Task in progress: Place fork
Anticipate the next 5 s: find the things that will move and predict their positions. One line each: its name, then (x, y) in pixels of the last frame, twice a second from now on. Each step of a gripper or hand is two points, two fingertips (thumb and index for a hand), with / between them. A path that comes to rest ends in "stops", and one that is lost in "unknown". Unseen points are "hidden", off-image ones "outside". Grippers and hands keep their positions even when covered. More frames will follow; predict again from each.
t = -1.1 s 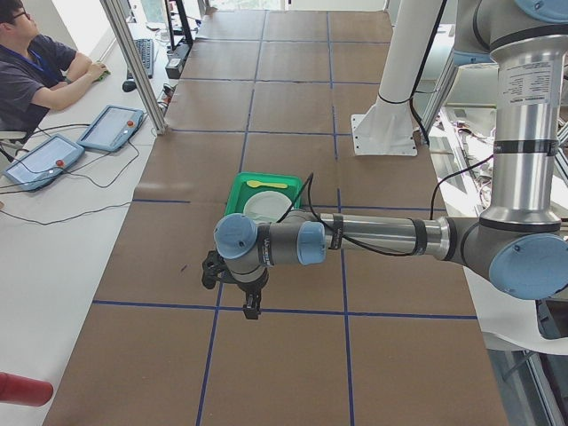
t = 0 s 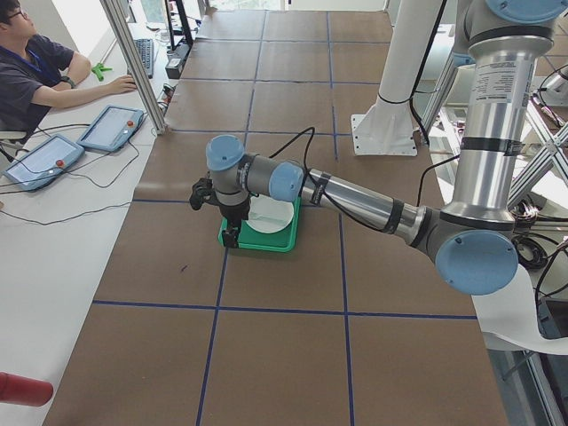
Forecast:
pale plastic fork: (268, 217) (268, 217) (268, 217) (268, 217) (268, 217) (268, 217) (268, 216) (269, 215) (265, 223) (262, 232) (262, 236)
black robot gripper: (230, 248)/(232, 242) (239, 239)/(241, 233) (248, 230)/(250, 224) (256, 223)/(257, 218) (258, 224)/(259, 219) (260, 224)/(260, 220) (261, 221)/(262, 217) (263, 217)/(263, 215) (261, 226)/(261, 223) (259, 236)/(259, 232) (245, 241)/(246, 236)

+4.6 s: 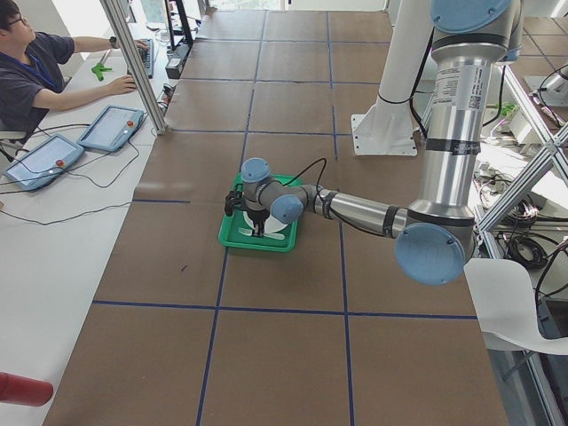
black robot gripper: (258, 237)/(258, 233) (243, 241)/(244, 237) (228, 245)/(229, 240) (217, 255)/(220, 250) (224, 284)/(227, 278) (232, 313)/(233, 307) (238, 325)/(240, 319) (244, 330)/(246, 324) (241, 328)/(243, 322) stops
human hand on the left: (129, 76)/(136, 79) (129, 76)/(136, 79) (129, 76)/(136, 79) (126, 74)/(133, 77) (115, 65)/(121, 68) (103, 56)/(110, 60) (95, 59)/(101, 64) (88, 65)/(95, 71) stops
human hand on the right: (138, 47)/(148, 47) (137, 48)/(146, 47) (135, 48)/(144, 46) (130, 50)/(139, 48) (113, 56)/(121, 57) (97, 62)/(102, 65) (92, 65)/(97, 69) stops

